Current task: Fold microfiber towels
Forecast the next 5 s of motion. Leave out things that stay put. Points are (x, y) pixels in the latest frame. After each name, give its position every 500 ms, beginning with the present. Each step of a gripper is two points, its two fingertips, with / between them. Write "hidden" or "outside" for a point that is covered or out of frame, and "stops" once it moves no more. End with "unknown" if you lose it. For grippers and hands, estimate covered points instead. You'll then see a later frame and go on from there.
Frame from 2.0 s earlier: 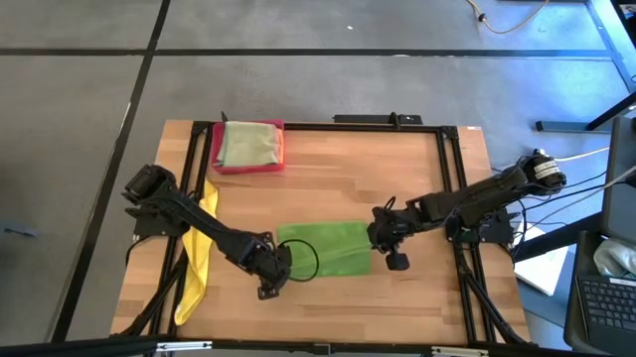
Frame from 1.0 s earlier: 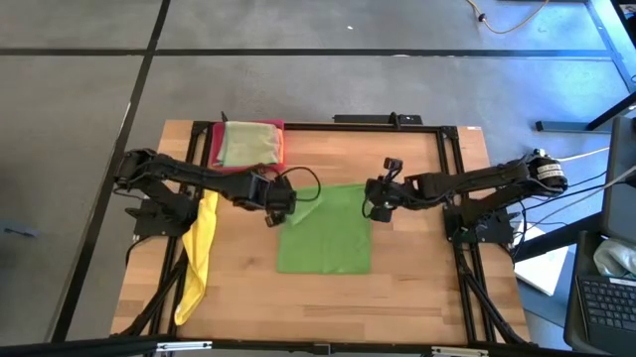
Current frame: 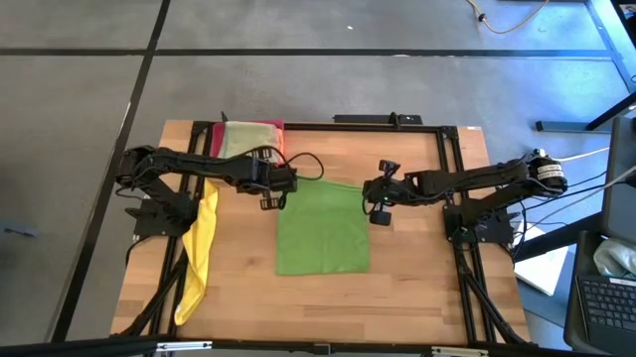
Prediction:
green microfiber towel: (323, 227) (324, 240) (324, 244) stops
robot's left gripper: (273, 175)/(273, 175) (275, 208)/(275, 208) (272, 241)/(272, 241) (276, 251)/(276, 251) (280, 257)/(280, 257) (280, 256)/(280, 256) (279, 259)/(279, 259) (278, 260)/(278, 260) (281, 261)/(281, 261) (280, 265)/(280, 265) (282, 266)/(282, 266)
robot's right gripper: (367, 191)/(367, 190) (372, 223)/(372, 222) (370, 241)/(370, 240) (372, 246)/(372, 244) (372, 249)/(372, 243) (375, 262)/(373, 257) (372, 266)/(369, 260) (362, 269)/(357, 257) (339, 270)/(337, 257) (307, 274)/(307, 261) (295, 269)/(297, 257)

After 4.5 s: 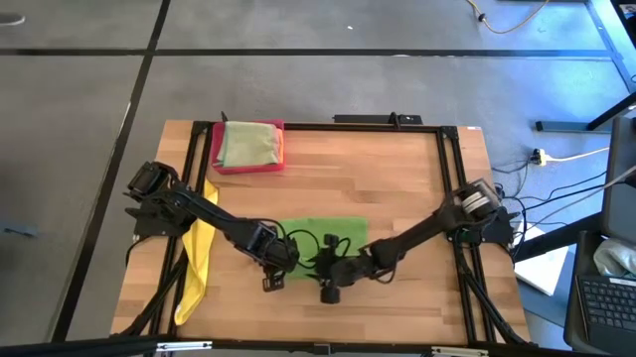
robot's right gripper: (307, 274)/(307, 261) (295, 269)/(297, 257) (294, 267)/(297, 255) (295, 266)/(297, 255) (303, 262)/(304, 255) (315, 259)/(317, 252) (319, 272)/(321, 265) (318, 265)/(320, 258) (324, 262)/(327, 252) (344, 252)/(348, 242) (356, 263)/(360, 252)

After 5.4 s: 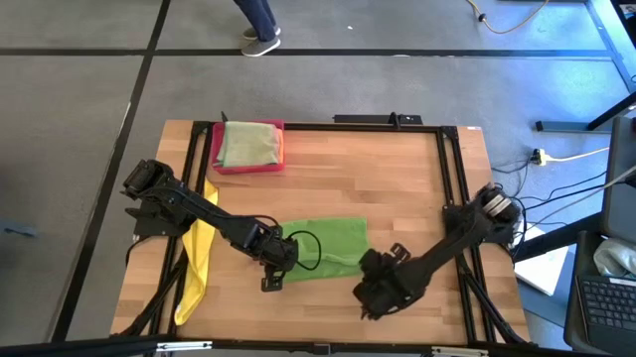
robot's right gripper: (368, 271)/(376, 263) (381, 267)/(386, 265) (380, 257)/(384, 258) (373, 259)/(382, 260) (362, 263)/(371, 263) (358, 265)/(367, 265) (358, 263)/(364, 262) (359, 263)/(365, 262) (359, 261)/(364, 260) (367, 262)/(374, 260) (367, 261)/(373, 259)

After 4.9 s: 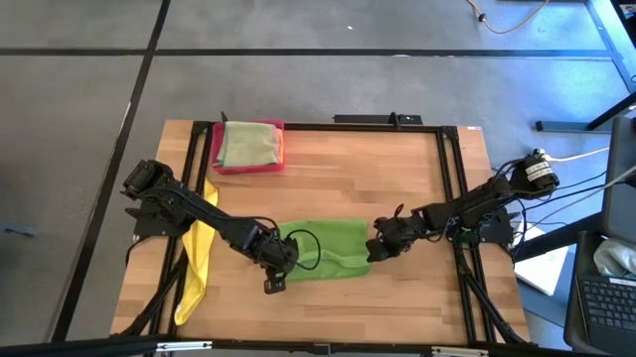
robot's right gripper: (368, 261)/(374, 260) (369, 263)/(375, 261) (365, 262)/(372, 261) (357, 260)/(363, 260) (350, 253)/(356, 254) (354, 250)/(360, 252) (364, 270)/(371, 270) (365, 267)/(372, 267) (362, 265)/(369, 265) (357, 268)/(363, 269) (357, 272)/(363, 272)

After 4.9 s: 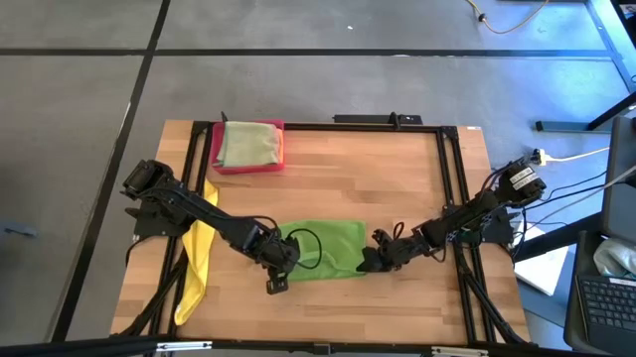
robot's left gripper: (287, 269)/(287, 269) (287, 269)/(287, 269) (284, 271)/(284, 271) (274, 272)/(274, 272) (277, 276)/(277, 276) (269, 257)/(269, 257) (278, 205)/(278, 205) (280, 191)/(280, 191) (279, 220)/(279, 220) (275, 249)/(275, 249) (273, 255)/(273, 255)
robot's right gripper: (356, 270)/(363, 271) (358, 272)/(362, 273) (356, 277)/(357, 277) (362, 286)/(362, 286) (369, 286)/(369, 286) (355, 264)/(355, 264) (356, 224)/(356, 224) (369, 215)/(369, 215) (374, 241)/(374, 241) (369, 265)/(369, 265) (366, 282)/(367, 282)

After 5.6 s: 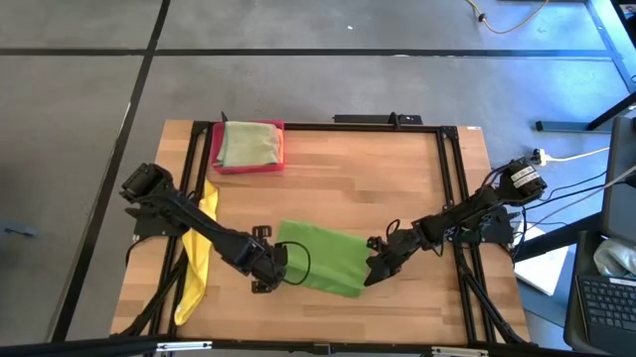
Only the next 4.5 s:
robot's left gripper: (273, 260)/(273, 260) (273, 260)/(273, 260) (270, 268)/(270, 268) (271, 274)/(271, 276) (257, 282)/(256, 291) (271, 257)/(271, 266) (286, 242)/(287, 250) (285, 217)/(286, 224) (280, 203)/(280, 209) (280, 217)/(279, 222)
robot's right gripper: (365, 286)/(366, 286) (365, 286)/(366, 286) (363, 287)/(366, 286) (361, 284)/(364, 283) (364, 288)/(367, 286) (357, 270)/(359, 268) (347, 241)/(346, 239) (361, 218)/(360, 211) (354, 212)/(353, 205) (346, 203)/(347, 197)

